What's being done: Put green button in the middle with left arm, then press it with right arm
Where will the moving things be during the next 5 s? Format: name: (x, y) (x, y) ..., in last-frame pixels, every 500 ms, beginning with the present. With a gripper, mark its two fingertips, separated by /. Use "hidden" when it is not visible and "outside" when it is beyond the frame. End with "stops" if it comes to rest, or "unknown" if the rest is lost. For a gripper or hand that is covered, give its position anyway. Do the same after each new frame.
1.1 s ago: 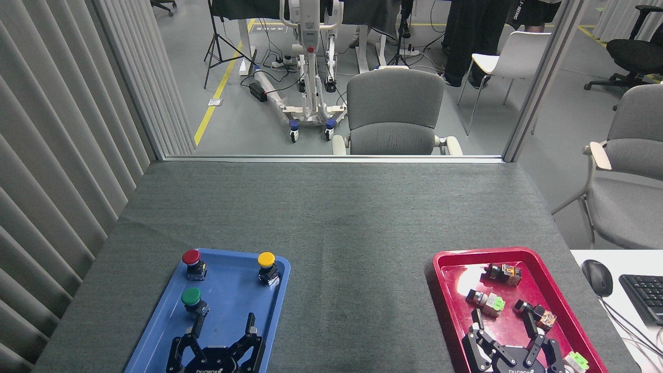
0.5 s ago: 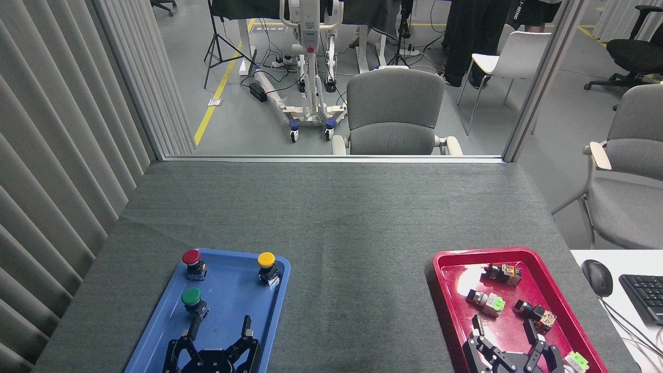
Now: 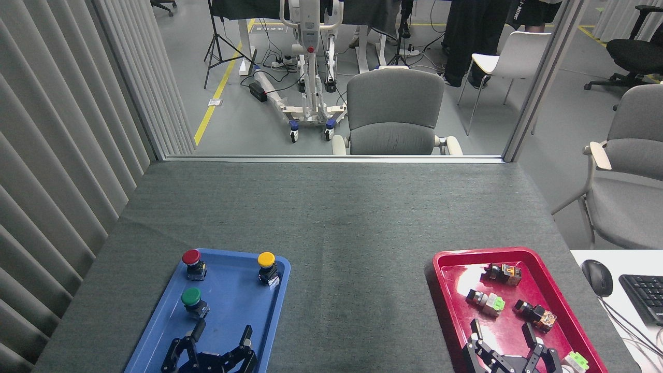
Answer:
green push button: (194, 303) (193, 302) (193, 300) (194, 301) (205, 288) (269, 284) (354, 324) (362, 325) stops
robot's left gripper: (204, 317)/(247, 323) (162, 291)/(200, 300) (163, 285)/(198, 294) (184, 292)/(211, 300) (207, 299)/(207, 299) (299, 291)/(299, 291) (363, 322)/(363, 322) (348, 310)/(381, 332) (247, 294)/(288, 308) (182, 314)/(228, 320) (186, 325)/(230, 329)
robot's right gripper: (522, 322)/(475, 319) (519, 326)/(472, 325) (516, 323)/(468, 322) (521, 323)/(473, 322) (520, 324)/(472, 323) (520, 324)/(472, 323) (523, 323)/(475, 321) (524, 323)/(476, 321) (483, 310)/(440, 314) (388, 295)/(383, 296) (365, 307)/(362, 308)

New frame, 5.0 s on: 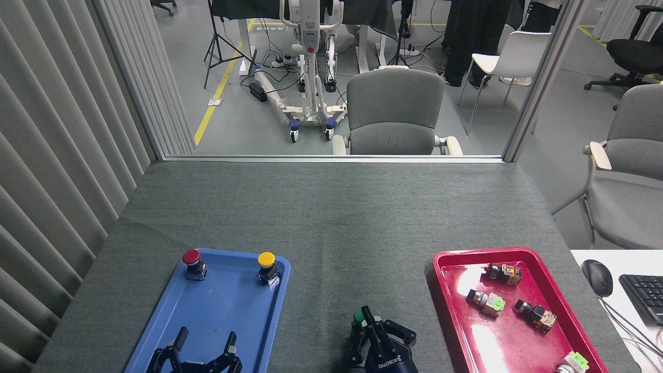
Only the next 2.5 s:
robot's left gripper: (186, 325)/(230, 329) (187, 326)/(231, 330) (186, 325)/(230, 328) (182, 320)/(226, 323) (177, 322)/(221, 325) (172, 322)/(216, 325)
robot's right gripper: (365, 307)/(362, 309) (370, 314)/(364, 316) (378, 289)/(358, 294) (456, 303)/(410, 303) (502, 321)/(455, 317) (497, 319)/(452, 317)

